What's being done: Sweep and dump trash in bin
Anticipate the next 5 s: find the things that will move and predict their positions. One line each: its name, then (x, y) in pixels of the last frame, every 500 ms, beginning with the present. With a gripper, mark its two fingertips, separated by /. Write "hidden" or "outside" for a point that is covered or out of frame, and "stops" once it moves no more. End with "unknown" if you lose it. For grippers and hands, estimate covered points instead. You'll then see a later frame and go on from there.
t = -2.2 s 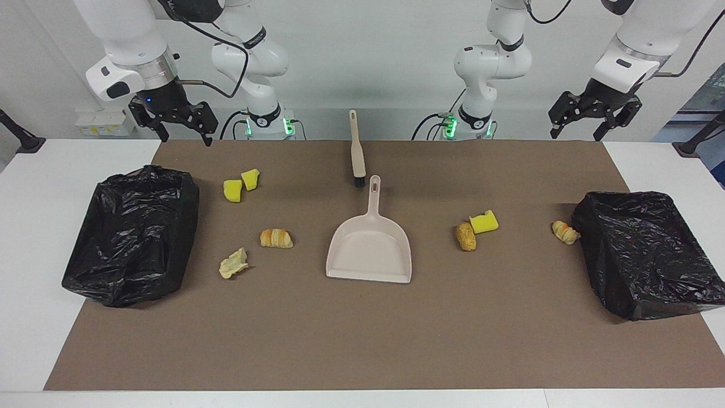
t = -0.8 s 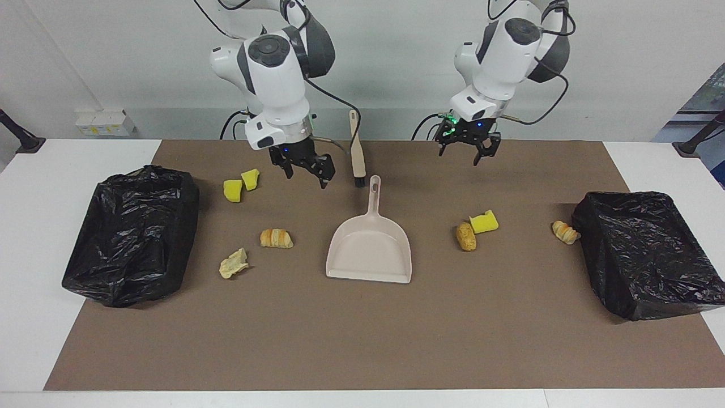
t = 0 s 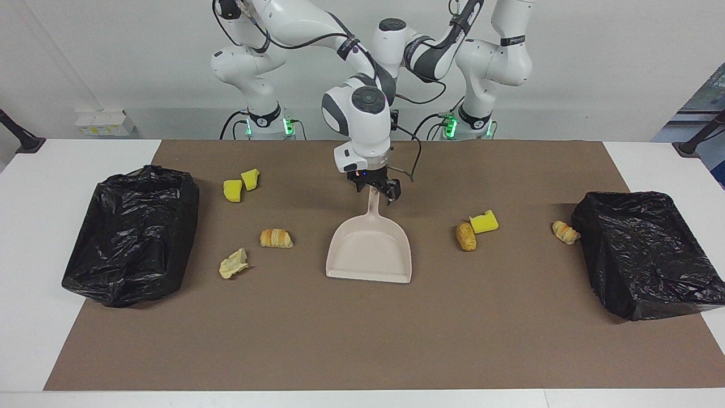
beige dustpan: (369, 241) (369, 241) (354, 240) (338, 239) (338, 239) (335, 238) (335, 238) (335, 238) (338, 234) (345, 232) (358, 223)
beige hand brush with black bristles: hidden hidden hidden hidden hidden hidden hidden hidden (377, 155) (430, 172) (505, 201)
robot's left gripper: (356, 133)/(382, 139) (349, 129)/(374, 135) (347, 131)/(367, 136) (350, 136)/(360, 138) (351, 136)/(358, 138) (350, 136)/(357, 137) (349, 135)/(356, 136) (350, 135)/(357, 136) (366, 134)/(373, 134) (411, 155)/(418, 153) (482, 178)/(489, 174)
robot's right gripper: (360, 192)/(387, 204) (365, 195)/(390, 206) (366, 197)/(375, 201) (346, 191)/(356, 194) (347, 192)/(357, 194) (343, 194)/(352, 195) (336, 192)/(356, 196) (340, 190)/(355, 193) (335, 183)/(346, 183) (311, 189)/(321, 185) (306, 193)/(313, 186)

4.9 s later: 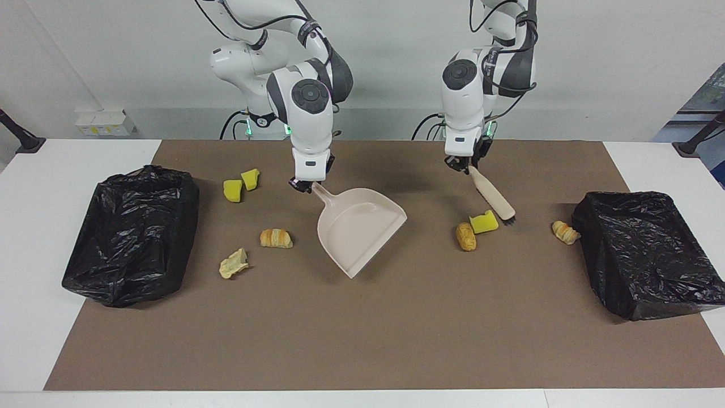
beige dustpan: (358, 226) (358, 218) (358, 214) (358, 214) (358, 213) (356, 211) (353, 212) (352, 212) (352, 212) (355, 214) (359, 213)
beige hand brush with black bristles: (491, 194) (537, 212) (565, 221) (554, 224) (529, 224) (530, 220) (494, 220) (438, 218) (383, 202) (385, 196) (422, 198)
golden brown bread roll: (466, 236) (466, 236) (466, 236) (466, 236) (466, 236) (466, 236) (458, 238) (416, 237) (367, 231) (359, 231) (360, 231)
large yellow sponge piece: (484, 222) (484, 222) (484, 222) (484, 222) (484, 222) (484, 222) (455, 217) (406, 212) (351, 203) (349, 217) (351, 218)
small croissant piece: (565, 232) (565, 232) (565, 232) (549, 231) (521, 230) (514, 229) (476, 226) (424, 220) (367, 200) (358, 201) (365, 201)
robot's left gripper: (465, 173)/(472, 168) (524, 187)/(533, 183) (558, 198)/(567, 195) (545, 204)/(553, 200) (506, 195)/(514, 192) (532, 197)/(540, 195) (487, 201)/(494, 200) (429, 197)/(437, 198) (376, 180)/(383, 182) (376, 177)/(383, 178) (413, 172)/(421, 171)
robot's right gripper: (308, 192)/(316, 185) (308, 192)/(313, 185) (308, 192)/(313, 185) (308, 192)/(313, 185) (308, 192)/(313, 185) (308, 193)/(313, 185) (303, 200)/(305, 192) (303, 200)/(305, 192) (303, 200)/(305, 192) (307, 203)/(310, 196) (314, 214)/(317, 207)

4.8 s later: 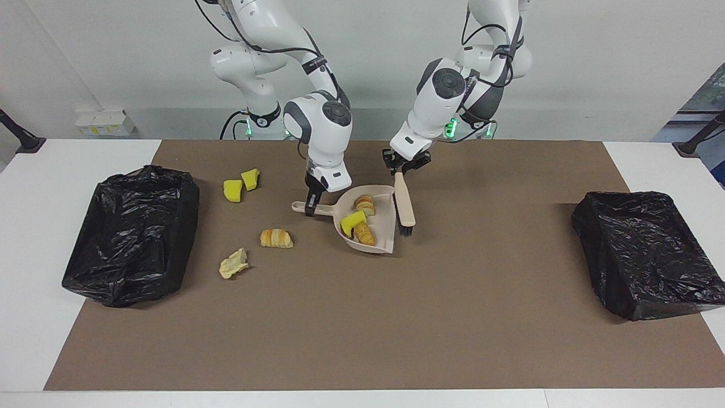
beige dustpan: (359, 216) (359, 209) (328, 219) (209, 237) (138, 225) (114, 223) (97, 223) (94, 229) (90, 220) (88, 212) (91, 206)
beige hand brush with black bristles: (402, 196) (448, 200) (486, 206) (444, 207) (384, 186) (374, 176) (368, 169) stops
golden brown bread roll: (364, 233) (354, 227) (306, 236) (181, 241) (118, 216) (87, 220) (63, 227) (65, 238) (108, 244) (146, 249) (156, 254)
large yellow sponge piece: (353, 222) (347, 213) (312, 216) (207, 228) (148, 212) (116, 211) (88, 213) (79, 221) (104, 224) (129, 228) (150, 240)
small croissant piece: (365, 205) (365, 196) (341, 206) (239, 234) (169, 225) (145, 218) (125, 213) (114, 215) (129, 211) (145, 209) (161, 218)
robot's left gripper: (392, 175)/(400, 175) (434, 175)/(442, 174) (466, 184)/(474, 182) (433, 184)/(441, 182) (373, 166)/(380, 165) (359, 152)/(366, 152) (359, 154)/(366, 153) (360, 152)/(367, 152) stops
robot's right gripper: (309, 216)/(312, 208) (313, 205)/(317, 198) (282, 190)/(291, 184) (216, 184)/(228, 183) (176, 168)/(187, 171) (123, 158)/(136, 160) (82, 172)/(97, 169) (47, 177)/(62, 173) (18, 174)/(31, 166) (1, 177)/(10, 166) (1, 176)/(8, 164)

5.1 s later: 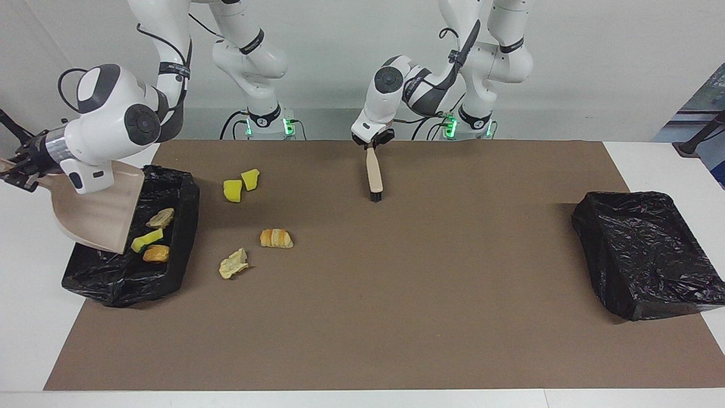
beige dustpan: (91, 204) (91, 204) (112, 207) (147, 233) (226, 252) (300, 248) (346, 244) (356, 254) (364, 262) stops
robot's left gripper: (364, 149)/(371, 149) (358, 146)/(380, 145) (362, 143)/(390, 140) (387, 158)/(417, 155) (422, 172)/(453, 171) (455, 175)/(486, 176) (468, 173)/(500, 175) stops
robot's right gripper: (1, 176)/(8, 164) (1, 176)/(8, 164) (25, 181)/(34, 170) (93, 189)/(107, 183) (211, 197)/(224, 195) (304, 192)/(315, 192) (357, 195)/(367, 196) (366, 206)/(376, 208) (373, 212)/(385, 214) (363, 194)/(394, 199) (362, 160)/(391, 162)

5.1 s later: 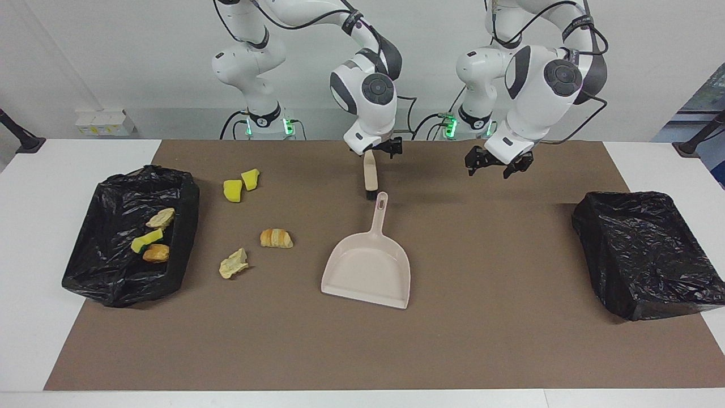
beige dustpan: (368, 262) (368, 262) (368, 262) (368, 262) (368, 262) (368, 262) (369, 262) (370, 263) (374, 262) (380, 254) (390, 243)
beige hand brush with black bristles: (369, 163) (369, 163) (367, 163) (347, 164) (305, 166) (232, 191) (190, 216) (182, 230) (183, 238) (190, 244) (193, 250)
robot's left gripper: (473, 174)/(505, 176) (473, 174)/(505, 176) (473, 174)/(505, 176) (466, 176)/(498, 179) (416, 188)/(448, 193) (382, 204)/(414, 209) (369, 207)/(398, 211) (369, 211)/(388, 214) (377, 211)/(387, 212) (399, 203)/(409, 207) (422, 195)/(431, 201)
robot's right gripper: (362, 156)/(390, 158) (353, 140)/(378, 141) (359, 141)/(367, 141) (357, 133)/(365, 133) (315, 129)/(323, 129) (217, 158)/(227, 156) (173, 189)/(183, 187) (174, 202)/(185, 202) (173, 207)/(184, 206) (169, 216)/(179, 213) (175, 222)/(185, 220)

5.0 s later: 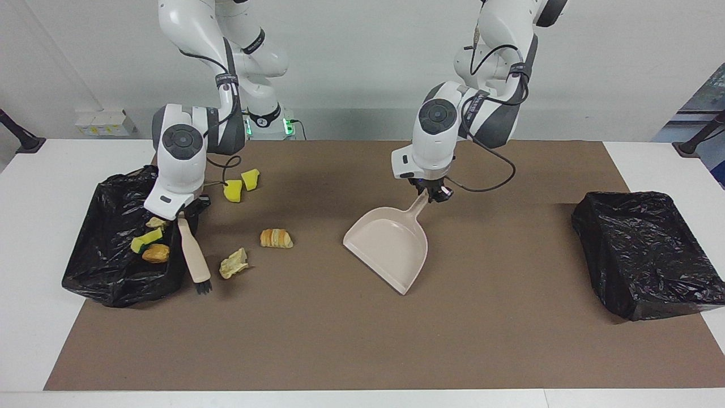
beige dustpan: (390, 243) (399, 236) (396, 232) (390, 231) (388, 230) (385, 229) (383, 226) (382, 226) (382, 226) (387, 224) (390, 220)
beige hand brush with black bristles: (193, 250) (193, 250) (201, 250) (227, 246) (263, 234) (290, 221) (316, 211) (341, 205) (357, 199) (324, 196) (309, 186)
striped croissant piece: (276, 238) (276, 238) (276, 238) (279, 235) (291, 226) (312, 212) (330, 203) stops
pale torn pastry piece: (234, 263) (234, 263) (235, 262) (249, 255) (280, 240) (305, 231) (329, 226) (353, 228) (355, 230) (360, 227) (361, 224)
robot's left gripper: (422, 195)/(431, 201) (442, 195)/(449, 203) (449, 201)/(454, 211) (439, 205)/(443, 213) (438, 205)/(442, 214) (435, 203)/(439, 212) (430, 201)/(434, 209) (430, 203)/(434, 211) (431, 203)/(435, 211) (437, 200)/(441, 208) (439, 196)/(443, 204)
robot's right gripper: (175, 222)/(185, 220) (174, 222)/(184, 220) (175, 222)/(185, 220) (211, 222)/(220, 220) (250, 212)/(258, 210) (285, 195)/(293, 195) (314, 185)/(322, 186) (344, 180)/(352, 181) (366, 168)/(375, 168) (324, 164)/(333, 166) (305, 149)/(313, 150)

